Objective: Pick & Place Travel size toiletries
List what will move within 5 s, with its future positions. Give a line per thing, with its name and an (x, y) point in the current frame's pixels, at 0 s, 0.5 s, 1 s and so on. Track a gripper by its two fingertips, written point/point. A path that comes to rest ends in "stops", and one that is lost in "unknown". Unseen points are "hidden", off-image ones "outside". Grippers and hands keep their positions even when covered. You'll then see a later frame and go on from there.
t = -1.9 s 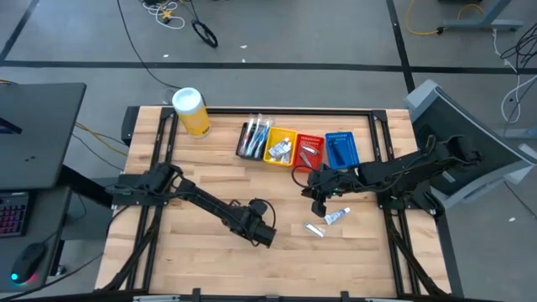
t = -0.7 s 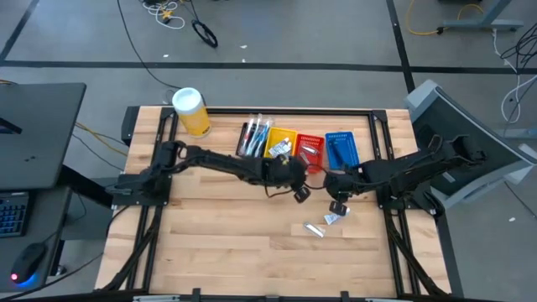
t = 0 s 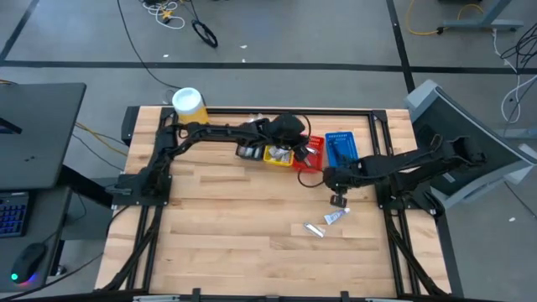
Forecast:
white mini toothpaste tube: (336, 216) (336, 216) (336, 216) (336, 216) (336, 216) (336, 216) (336, 216) (336, 216) (333, 213) (321, 199) (297, 150)
robot's left gripper: (306, 140)/(308, 143) (309, 147)/(310, 151) (300, 144)/(303, 151) (273, 124)/(277, 133) (253, 129)/(257, 138) (246, 143)/(250, 150) (245, 146)/(250, 153) (246, 148)/(251, 154) (246, 148)/(251, 154) (246, 145)/(251, 152) (249, 142)/(254, 149)
robot's right gripper: (331, 185)/(332, 182) (311, 174)/(311, 171) (306, 171)/(306, 168) (299, 172)/(300, 170) (297, 182)/(298, 176) (332, 201)/(332, 192) (347, 217)/(346, 208) (348, 215)/(346, 207) (345, 215)/(344, 208) (331, 211)/(331, 208) (292, 150)/(295, 148)

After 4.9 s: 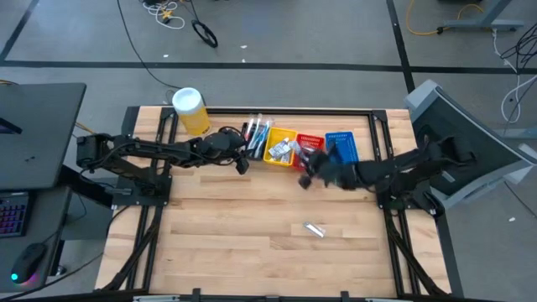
white mini toothpaste tube: (299, 151) (289, 147) (281, 143) stops
small silver packet: (315, 229) (315, 229) (315, 229) (315, 229) (315, 229) (314, 228) (314, 226) hidden hidden hidden (308, 152)
robot's left gripper: (249, 142)/(254, 149) (249, 142)/(254, 149) (249, 142)/(254, 149) (249, 142)/(254, 149) (249, 142)/(254, 149) (250, 143)/(254, 150) (250, 144)/(254, 150) (250, 143)/(254, 150) (250, 143)/(254, 150) (250, 144)/(254, 151) (222, 125)/(228, 131)
robot's right gripper: (300, 157)/(302, 154) (285, 150)/(287, 148) (286, 150)/(289, 145) (301, 206)/(302, 199) (314, 229)/(315, 222) (313, 231)/(314, 224) (312, 225)/(312, 223) (313, 159)/(314, 157) (309, 150)/(312, 147) (304, 147)/(307, 142) (325, 136)/(326, 135)

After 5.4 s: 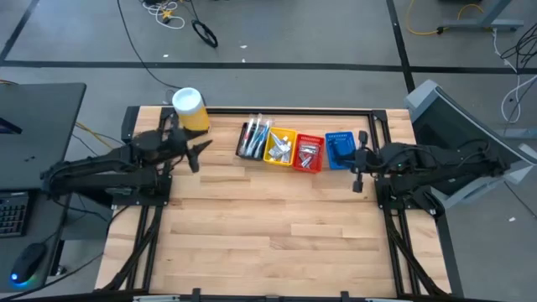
robot's left gripper: (208, 131)/(212, 139) (206, 141)/(210, 149) (205, 143)/(208, 151) stops
robot's right gripper: (333, 158)/(333, 158) (340, 166)/(340, 166) (346, 166)/(346, 166) (338, 172)/(338, 172) stops

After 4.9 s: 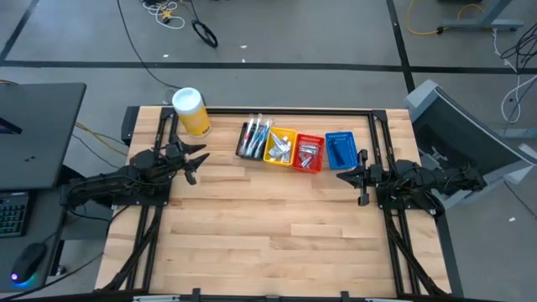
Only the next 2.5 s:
robot's left gripper: (206, 146)/(209, 153) (206, 146)/(209, 153) (206, 146)/(209, 153) (209, 154)/(211, 163) (210, 159)/(211, 168) (210, 159)/(211, 168)

